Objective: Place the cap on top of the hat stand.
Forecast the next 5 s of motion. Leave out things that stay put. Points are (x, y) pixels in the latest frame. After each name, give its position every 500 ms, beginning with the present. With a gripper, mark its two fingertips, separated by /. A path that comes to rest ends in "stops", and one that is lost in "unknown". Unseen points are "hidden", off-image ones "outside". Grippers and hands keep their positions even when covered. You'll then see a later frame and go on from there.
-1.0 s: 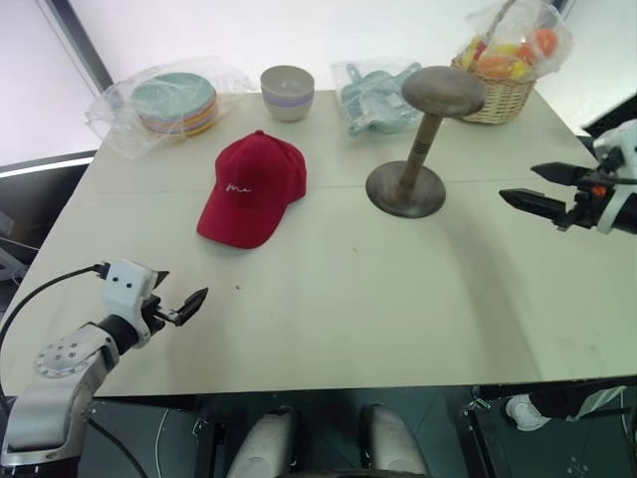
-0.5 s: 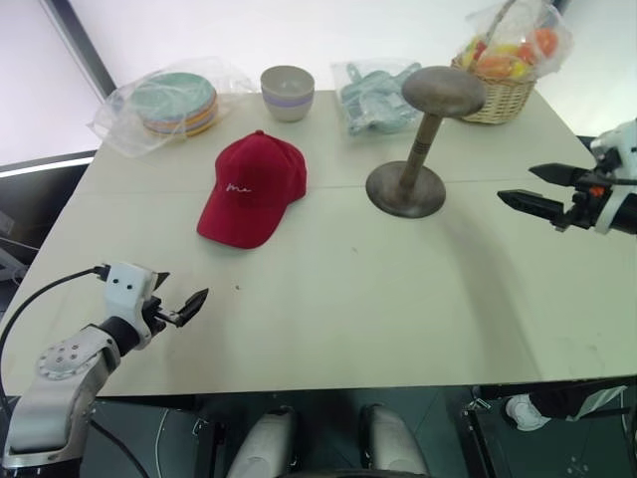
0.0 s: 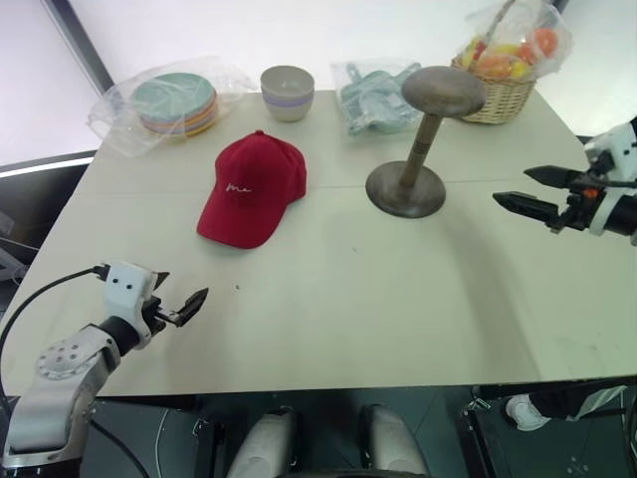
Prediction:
red baseball cap: (253, 188) (253, 188) (253, 188) (253, 188) (255, 187) (268, 182) (270, 144) (313, 16) (438, 14) (461, 52) (470, 93)
left gripper: (170, 273)/(208, 288) (160, 263)/(200, 281) (173, 244)/(200, 266) (194, 223)/(204, 250) (220, 212)/(218, 239) (248, 217)/(245, 224) (253, 179)/(250, 186) (309, 39)/(306, 49) (432, 35)/(428, 45) (460, 85)/(456, 93) (467, 129)/(463, 137)
right gripper: (524, 171)/(493, 195) (467, 192)/(451, 222) (449, 187)/(436, 221) (443, 186)/(430, 223) (441, 186)/(430, 224) (446, 189)/(433, 229) (450, 187)/(437, 226) (510, 138)/(485, 175) (579, 108)/(541, 137) (606, 106)/(562, 136) (626, 107)/(578, 136)

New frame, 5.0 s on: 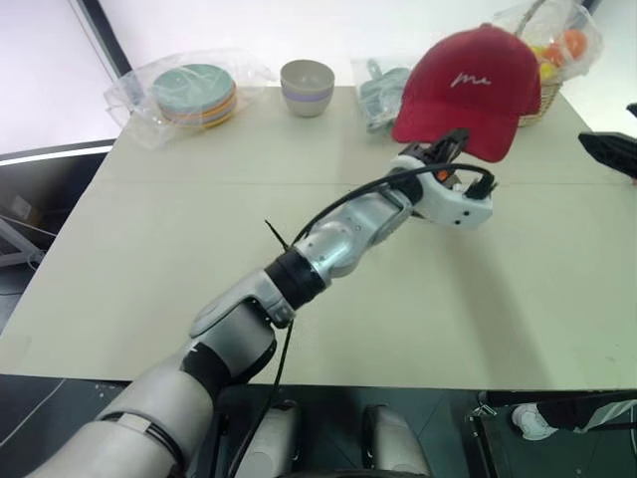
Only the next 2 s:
red baseball cap: (470, 93) (466, 114) (458, 126) (456, 134) (453, 134)
left gripper: (467, 129)/(463, 137) (471, 151)/(467, 159) (469, 164)/(467, 174) (479, 167)/(471, 195) (498, 180)/(477, 208)

